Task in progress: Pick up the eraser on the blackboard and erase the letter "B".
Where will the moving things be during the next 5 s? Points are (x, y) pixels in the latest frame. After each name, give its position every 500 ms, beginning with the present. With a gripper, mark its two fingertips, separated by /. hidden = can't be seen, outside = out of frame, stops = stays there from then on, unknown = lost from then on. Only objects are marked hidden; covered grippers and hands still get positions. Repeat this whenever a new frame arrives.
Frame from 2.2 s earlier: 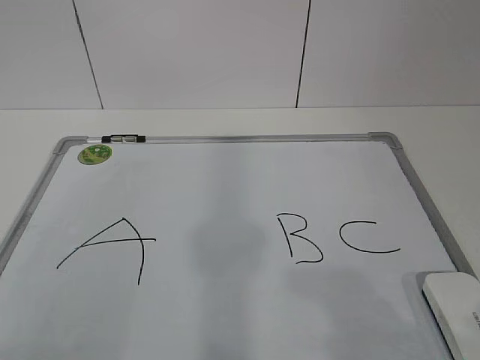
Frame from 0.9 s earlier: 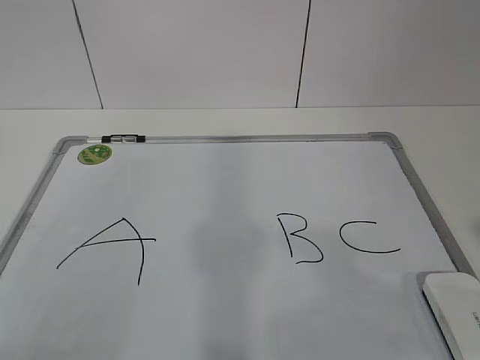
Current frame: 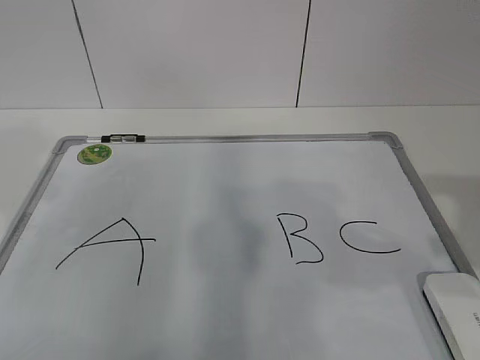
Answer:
robot's left gripper: outside (25, 187)/(43, 188) (41, 209)/(58, 210) (46, 209)/(61, 210) (55, 210)/(56, 210) stops
robot's right gripper: outside outside outside outside outside outside outside outside outside (469, 330)/outside (459, 331)/outside

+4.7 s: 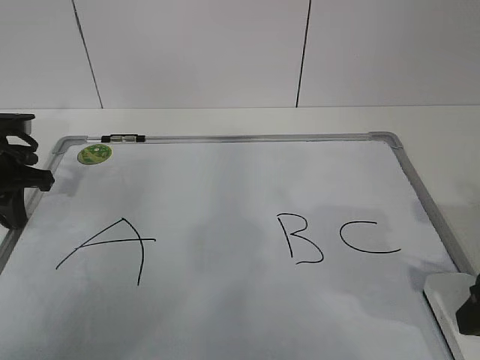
white whiteboard eraser: (470, 323) (470, 323) (470, 323) (470, 323) (470, 323) (470, 323) (470, 323) (470, 323) (470, 323) (470, 322) (465, 294)
robot's right gripper: (468, 329)/outside (455, 338)/outside (450, 352)/outside (457, 346)/outside (454, 347)/outside (454, 347)/outside (456, 344)/outside (457, 337)/outside (451, 345)/outside (459, 349)/outside (460, 344)/outside

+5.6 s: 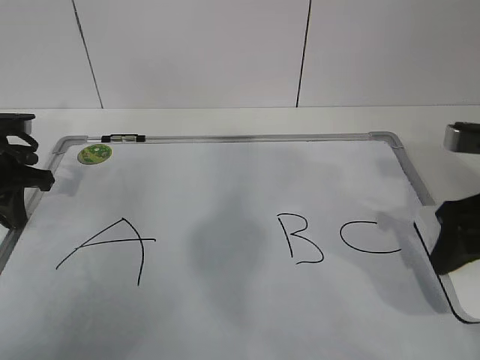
white whiteboard eraser: (460, 262) (380, 239) (323, 226) (316, 230) (287, 236) (282, 233) (276, 232) (267, 232) (275, 226) (295, 214) (313, 198)
robot's right gripper: (443, 270)/outside (357, 243)/(401, 236) (297, 229)/(336, 225) (291, 240)/(329, 236) (254, 254)/(290, 243) (262, 244)/(299, 238) (290, 224)/(327, 223) (269, 233)/(306, 226) (239, 241)/(276, 231) (289, 215)/(326, 212) (291, 202)/(328, 200)

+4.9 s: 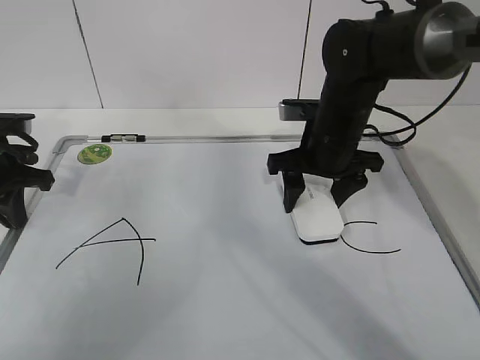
white whiteboard eraser: (312, 205) (331, 167) (384, 163) (411, 178) (432, 196) (426, 194) (424, 183) (417, 196) (422, 205) (425, 210) (423, 215)
robot's right gripper: (292, 207)/(329, 205) (303, 162)/(339, 161) (363, 155)/(404, 151) (403, 182)/(447, 179) (410, 196)/(453, 196) (404, 197)/(446, 196) (403, 182)/(444, 182) (397, 197)/(436, 198) (404, 212)/(444, 212) stops

